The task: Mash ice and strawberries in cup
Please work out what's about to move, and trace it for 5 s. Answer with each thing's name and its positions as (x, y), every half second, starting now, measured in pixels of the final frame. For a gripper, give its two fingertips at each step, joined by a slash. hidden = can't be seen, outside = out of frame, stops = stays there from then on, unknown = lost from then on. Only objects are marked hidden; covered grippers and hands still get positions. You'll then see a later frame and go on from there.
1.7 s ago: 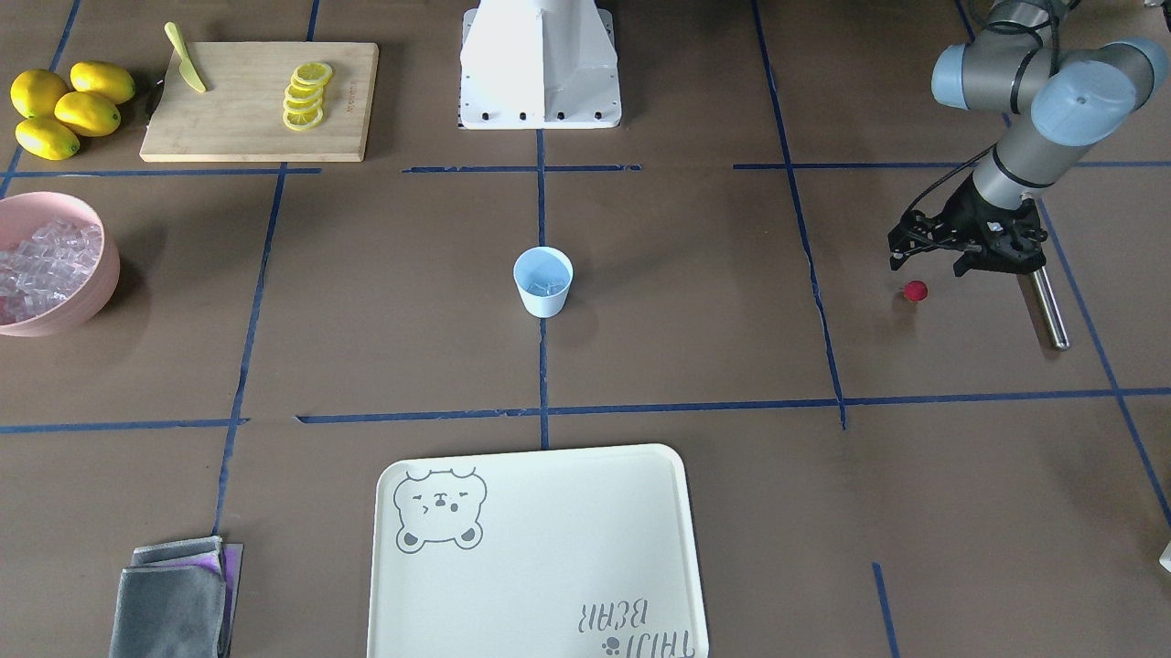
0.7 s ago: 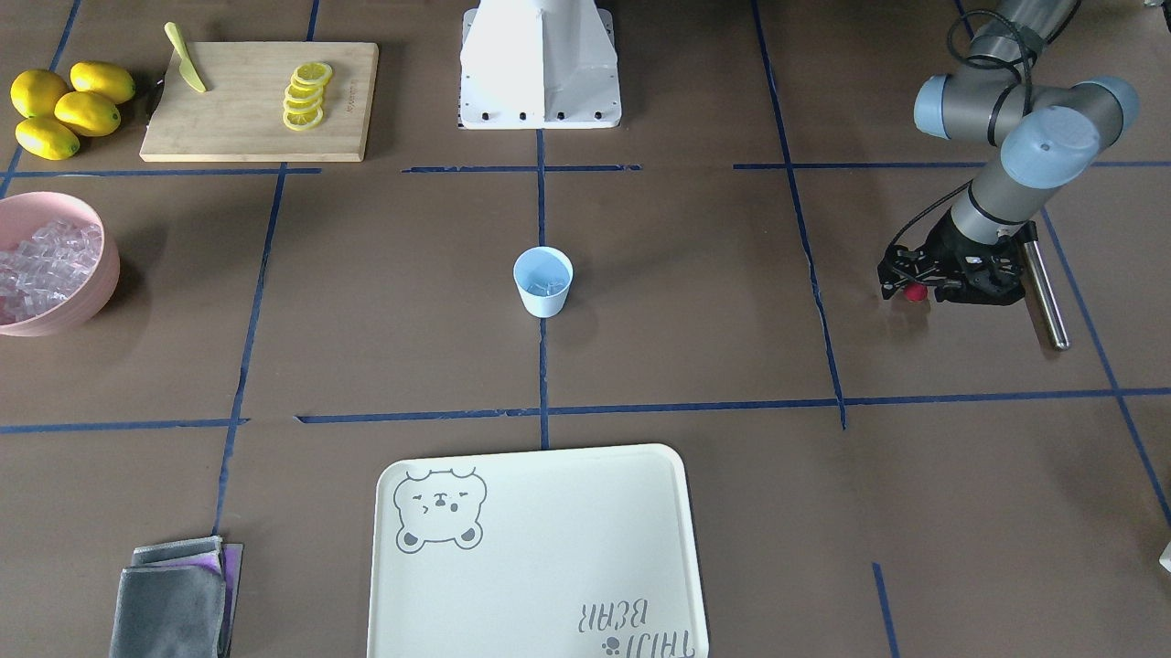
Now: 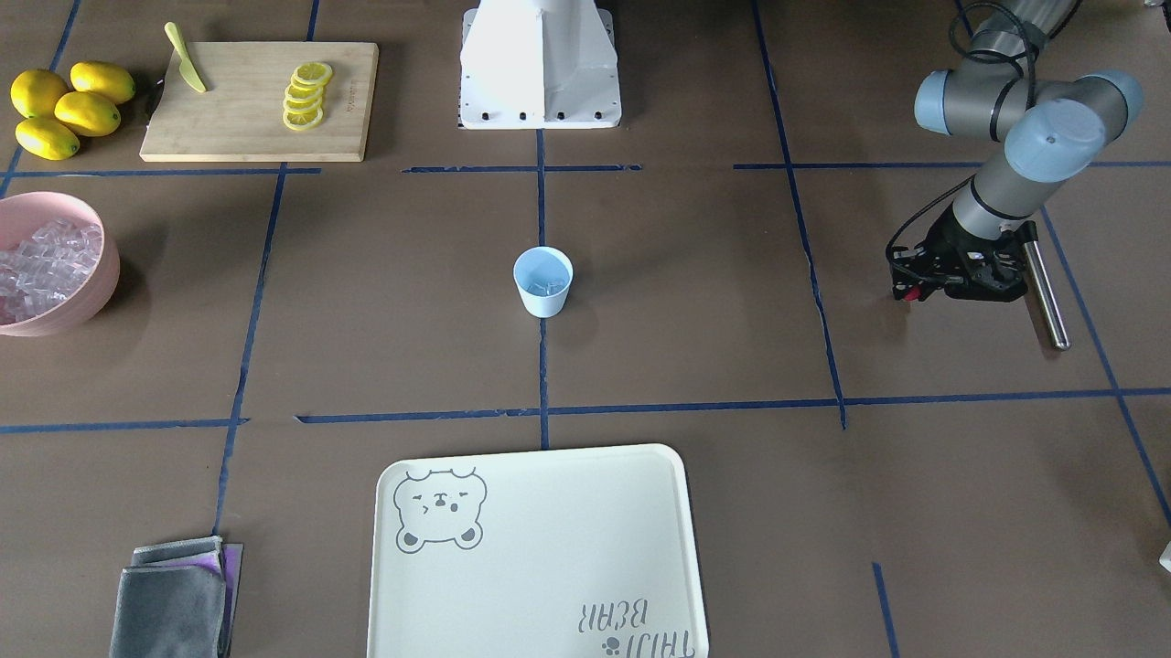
red strawberry: (913, 292) (829, 291) (745, 290) (670, 288) (629, 284) (589, 281) (554, 278) stops
robot's left gripper: (915, 297)/(896, 296) (877, 306)/(856, 303) (792, 310)/(769, 309) (658, 291)/(635, 292) (575, 273)/(553, 276) (579, 263)/(529, 270) (625, 254)/(559, 261) (814, 262)/(743, 257) (1050, 276)/(972, 266) (1146, 288)/(1073, 276) (1155, 316)/(1090, 308)

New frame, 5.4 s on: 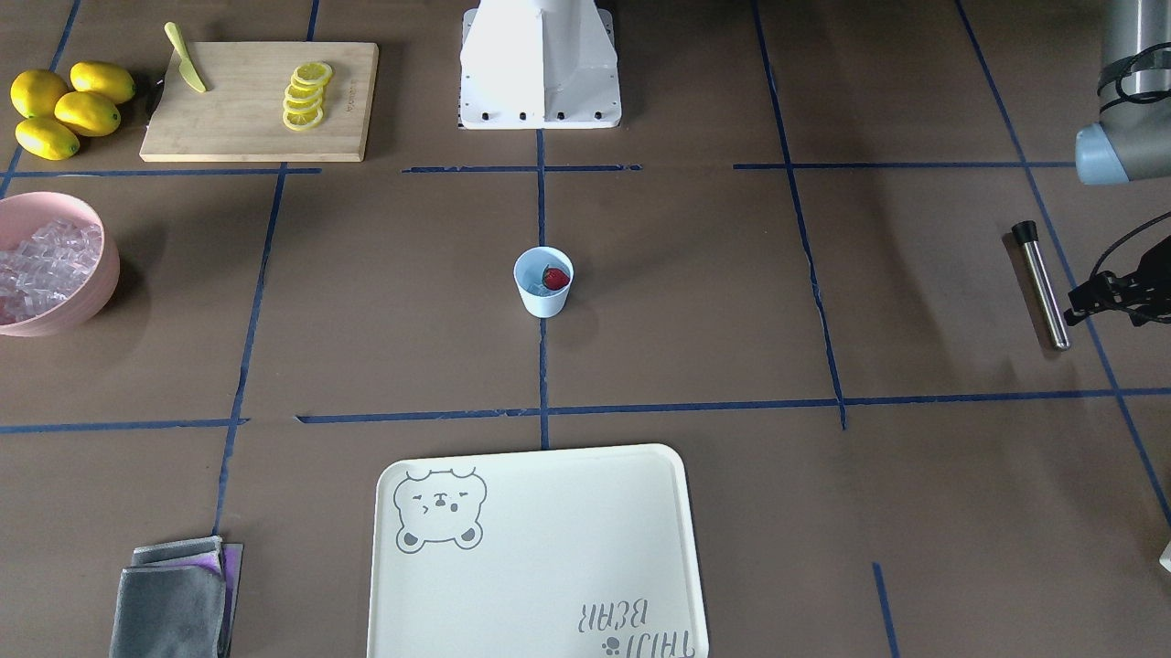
steel muddler with black tip: (1041, 285) (1041, 285) (1040, 285) (1036, 283) (1009, 294) (954, 290) (824, 249) (694, 207) (587, 178) (565, 197) (544, 217)
robot's left gripper: (1129, 321)/(1068, 320) (1092, 323)/(1035, 320) (1074, 323)/(1019, 319) (1048, 322)/(1031, 321) (1035, 328)/(1016, 323) (990, 342)/(967, 328) (866, 278)/(845, 254) (657, 187)/(644, 162) (566, 168)/(554, 144) (532, 176)/(520, 156) (521, 219)/(509, 200)

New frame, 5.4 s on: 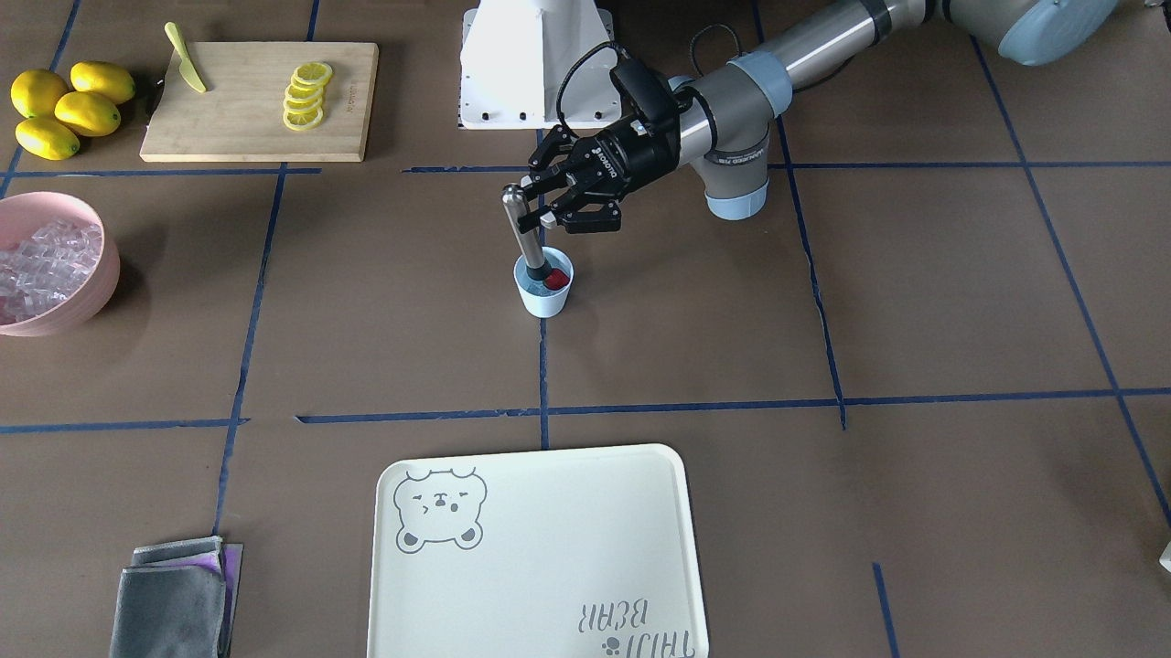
steel muddler with black tip: (525, 234) (519, 232) (513, 230) (512, 230) (514, 232) (544, 241) (651, 268) (758, 295) (869, 311) (994, 286) (1033, 263)
robot's left gripper: (513, 229)/(501, 211) (504, 240)/(492, 222) (505, 240)/(493, 222) (492, 205)/(480, 185) (488, 213)/(474, 193) (508, 244)/(491, 227) (581, 279)/(560, 265) (717, 330)/(693, 316) (878, 352)/(851, 343) (1021, 339)/(993, 337) (1061, 294)/(1036, 294)

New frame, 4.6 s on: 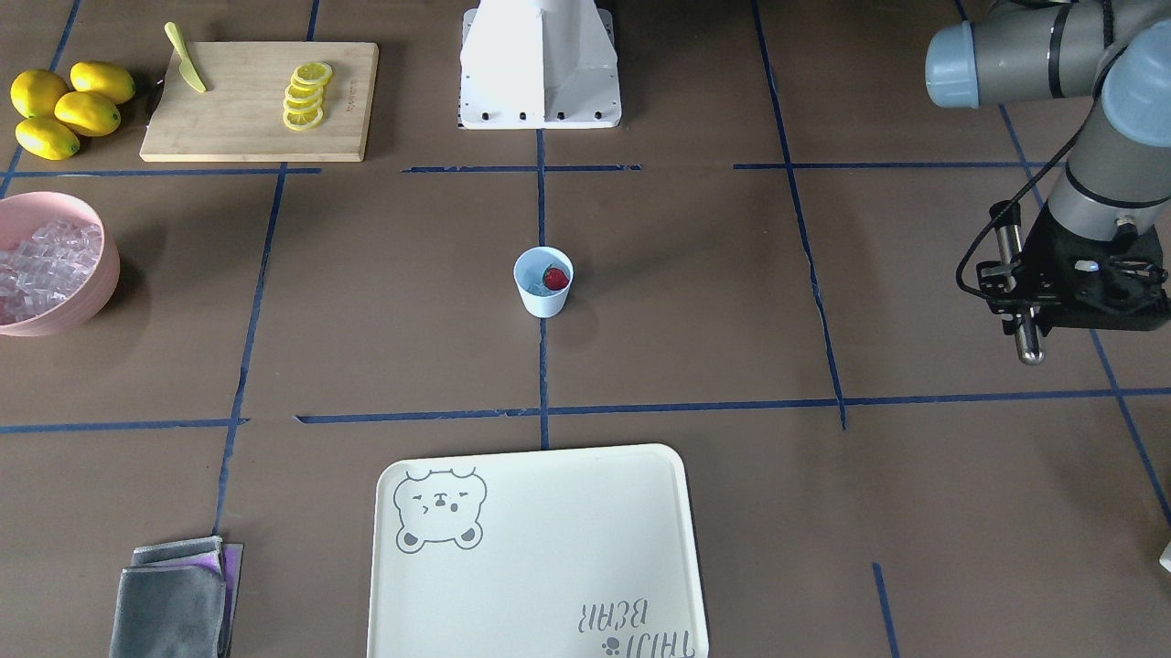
steel muddler with black tip: (1017, 281) (1037, 259) (1050, 247) (1050, 258) (1050, 269) (1050, 275) (1049, 280) stops
robot's left gripper: (1038, 331)/(1010, 330) (1061, 289)/(1037, 289) (1066, 293)/(1045, 292) (1064, 308)/(1044, 307) (1065, 309)/(1046, 309) (1065, 318)/(1046, 318) (1075, 320)/(1038, 320) (1131, 314)/(1064, 313) outside outside outside

